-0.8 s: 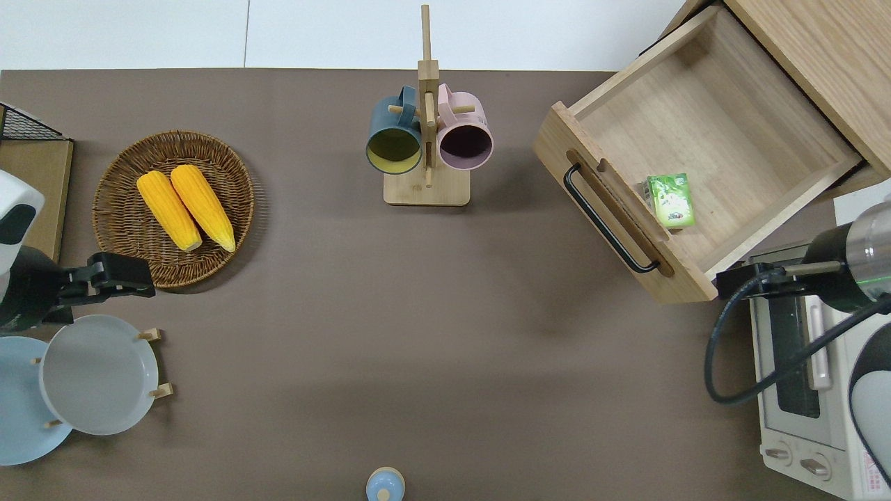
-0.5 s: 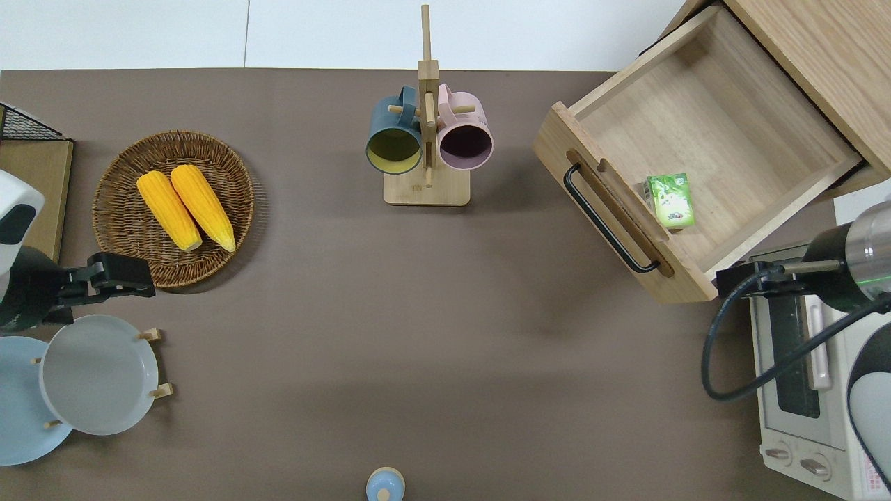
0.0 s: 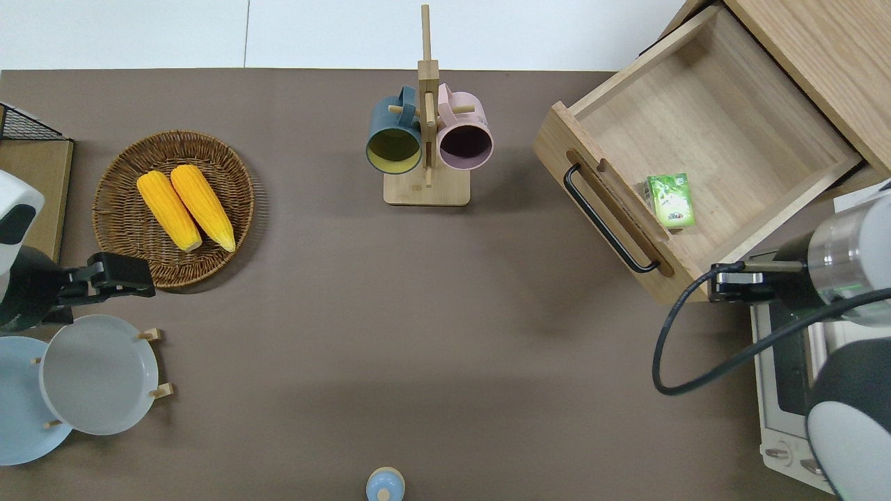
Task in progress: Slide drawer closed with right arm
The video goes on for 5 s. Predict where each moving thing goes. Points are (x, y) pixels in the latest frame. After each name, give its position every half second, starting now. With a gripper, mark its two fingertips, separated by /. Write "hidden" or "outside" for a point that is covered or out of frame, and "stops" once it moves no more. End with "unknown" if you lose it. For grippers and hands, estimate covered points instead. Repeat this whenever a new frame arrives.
wooden drawer with black handle: (699, 156) (699, 156) (699, 156) (699, 156) (699, 156) (699, 156) (705, 151) (734, 127) (780, 91) (814, 66) (822, 59)
robot's right gripper: (755, 295)/(715, 292) (661, 322)/(660, 322) (574, 337)/(573, 337) (538, 329)/(537, 329) (550, 303)/(549, 302) (567, 274)/(567, 273) (591, 258)/(590, 257) (620, 221)/(620, 221) (674, 186)/(674, 186) (722, 157)/(722, 157) (734, 145)/(734, 145)

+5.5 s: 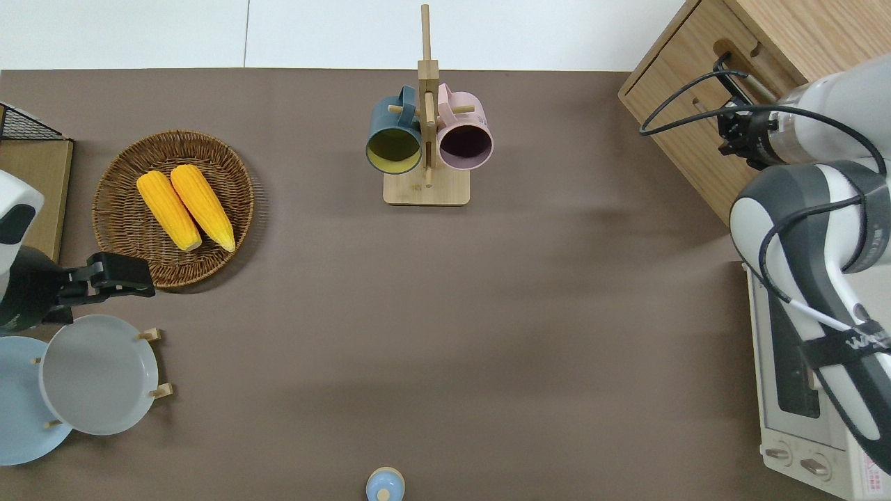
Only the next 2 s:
robot's right gripper: (726, 146)/(725, 146) (685, 193)/(685, 193) (714, 255)/(709, 255) (758, 282)/(697, 287) (775, 285)/(698, 292)

